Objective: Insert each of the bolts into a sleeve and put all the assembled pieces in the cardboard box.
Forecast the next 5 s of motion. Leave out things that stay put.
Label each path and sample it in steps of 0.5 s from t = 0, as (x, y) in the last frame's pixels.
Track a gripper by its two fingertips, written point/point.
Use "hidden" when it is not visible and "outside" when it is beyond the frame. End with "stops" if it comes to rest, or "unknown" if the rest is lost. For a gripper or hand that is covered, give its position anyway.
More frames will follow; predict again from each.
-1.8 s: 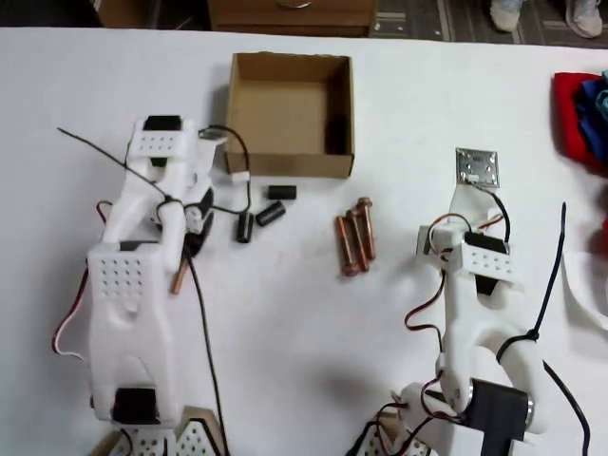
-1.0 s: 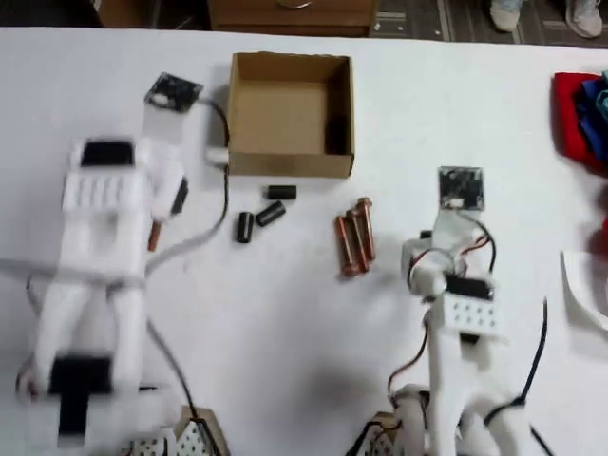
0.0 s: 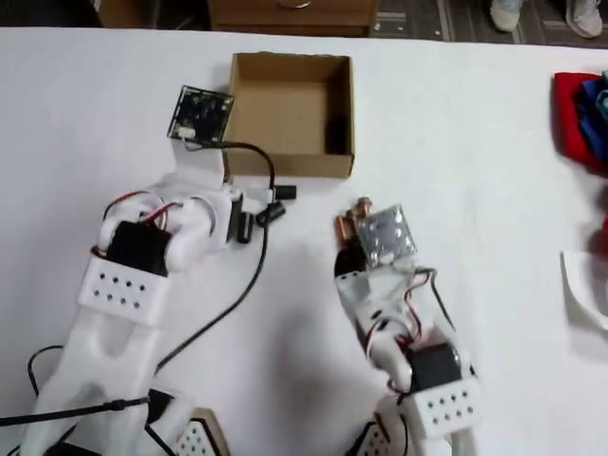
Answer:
copper bolt: (224, 165) (243, 145) (308, 159) (317, 163) (317, 173) (318, 167) (326, 169) (328, 184) (329, 202) (341, 219) (378, 210)
left gripper: (214, 168)/(228, 172) (233, 145)/(254, 149) (297, 160)/(319, 165) (305, 163)/(328, 169) (306, 172)/(328, 178) (308, 166)/(329, 173) (315, 167)/(337, 173) (317, 182)/(339, 189) (317, 200)/(339, 208) (320, 208)/(366, 229) (245, 171)/(294, 180)
right gripper: (347, 240)/(359, 237) (339, 230)/(353, 228) (332, 223)/(344, 221) (326, 230)/(341, 230) (330, 225)/(347, 222) (329, 224)/(346, 221) (329, 224)/(347, 220) (329, 225)/(346, 221) (329, 225)/(345, 221) (332, 224)/(349, 220) (366, 216)/(382, 218)

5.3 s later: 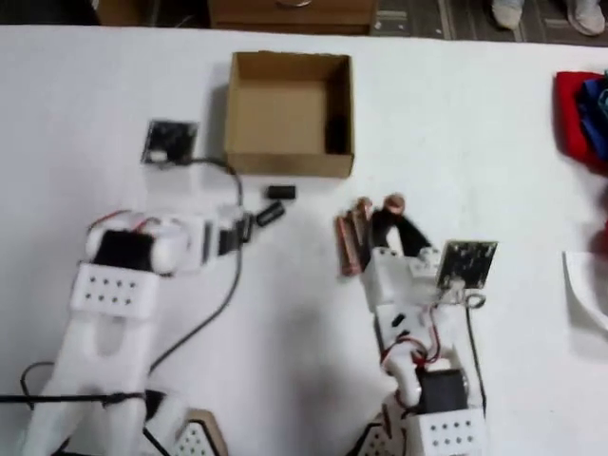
copper bolt: (393, 207) (406, 144) (369, 110) (335, 119) (322, 118) (315, 118) (316, 120) (319, 124) (321, 127) (323, 129) hidden
left gripper: (195, 223)/(244, 231) (152, 271)/(197, 275) (159, 275)/(202, 278) (159, 275)/(202, 278) (159, 275)/(203, 279) (160, 275)/(203, 279) (160, 275)/(203, 279) (160, 275)/(203, 279) (160, 275)/(203, 279) (155, 275)/(199, 277) (145, 275)/(188, 270)
right gripper: (382, 211)/(398, 213) (392, 148)/(413, 150) (360, 107)/(375, 107) (331, 115)/(344, 116) (317, 117)/(330, 117) (309, 119)/(323, 118) (309, 122)/(323, 121) (311, 130)/(330, 129) (313, 139)/(336, 136) (306, 147)/(333, 144) (284, 157)/(313, 151)

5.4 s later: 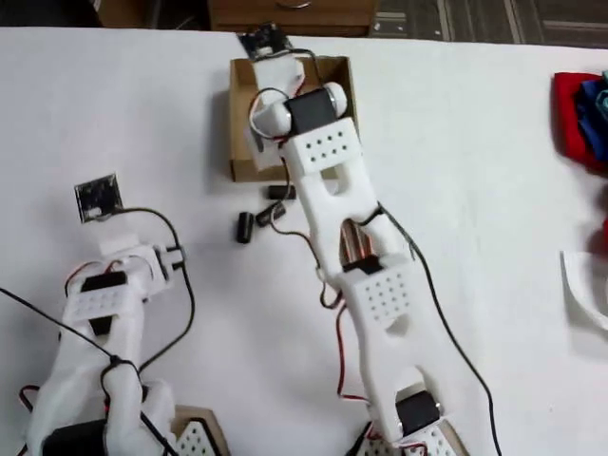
right gripper: (267, 165)/(298, 158) (267, 185)/(298, 177) (266, 204)/(297, 196) (265, 216)/(292, 220) (264, 225)/(287, 242) (274, 231)/(293, 241) (288, 237)/(304, 242) (295, 246)/(309, 247) (295, 245)/(309, 245) (296, 244)/(309, 243) (317, 234)/(330, 232)

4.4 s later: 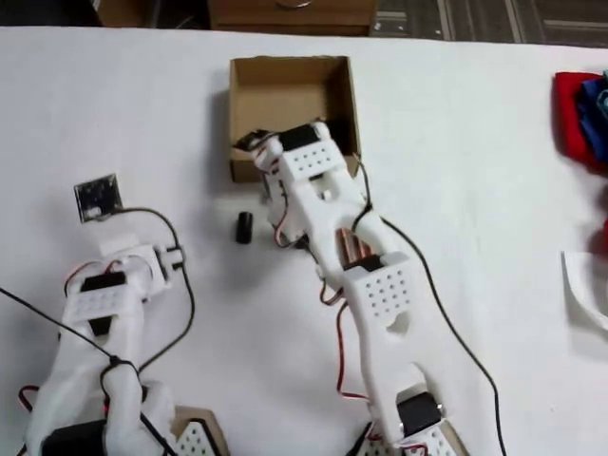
copper bolt: (346, 246) (346, 246) (346, 246) (346, 246) (346, 246) (346, 246) (346, 246) (345, 246) (340, 247) (320, 245) (270, 240)
left gripper: (137, 276)/(179, 265) (137, 276)/(179, 265) (150, 267)/(192, 260) (214, 230)/(256, 240) (264, 235)/(303, 251) (305, 243)/(340, 262) (312, 246)/(346, 256) (323, 238)/(354, 240) (330, 251)/(344, 255) (311, 252)/(323, 255) (257, 247)/(267, 252)
right gripper: (295, 244)/(309, 243) (297, 242)/(311, 240) (393, 203)/(408, 200) (439, 256)/(453, 258) (438, 260)/(452, 264) (438, 261)/(453, 265) (440, 261)/(455, 265) stops

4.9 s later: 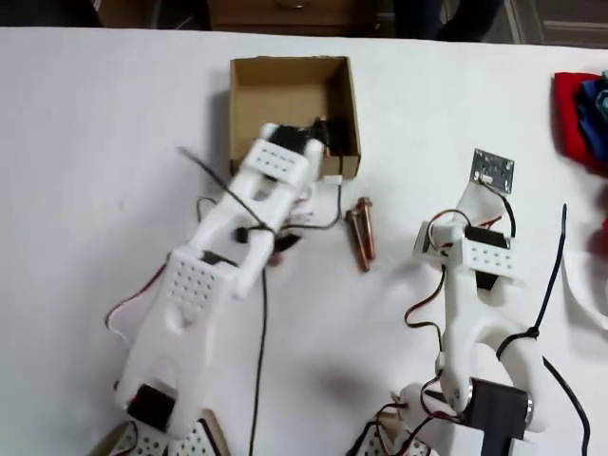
copper bolt: (281, 238) (224, 246) (215, 260) (220, 248) (227, 254) (228, 256) (226, 260) (229, 263) (234, 267) stops
black sleeve: (245, 227) hidden (222, 226) hidden hidden hidden hidden hidden hidden hidden hidden
left gripper: (271, 247)/(282, 250) (204, 245)/(207, 258) (196, 258)/(199, 270) (199, 252)/(206, 261) (191, 239)/(212, 258) (206, 249)/(230, 268) (210, 260)/(222, 271) (213, 262)/(220, 275) (218, 262)/(221, 278) (207, 252)/(229, 268) (193, 257)/(232, 267)

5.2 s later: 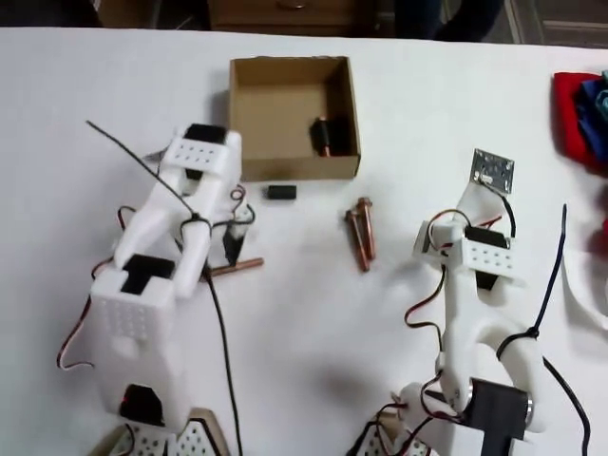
left gripper: (188, 259)/(233, 266) (190, 260)/(233, 267) (194, 256)/(236, 262) (198, 263)/(237, 267) (203, 270)/(238, 272) (207, 277)/(240, 276) (209, 277)/(240, 276) (211, 257)/(244, 257) (214, 235)/(248, 236) (199, 288)/(232, 284) (202, 302)/(232, 297)

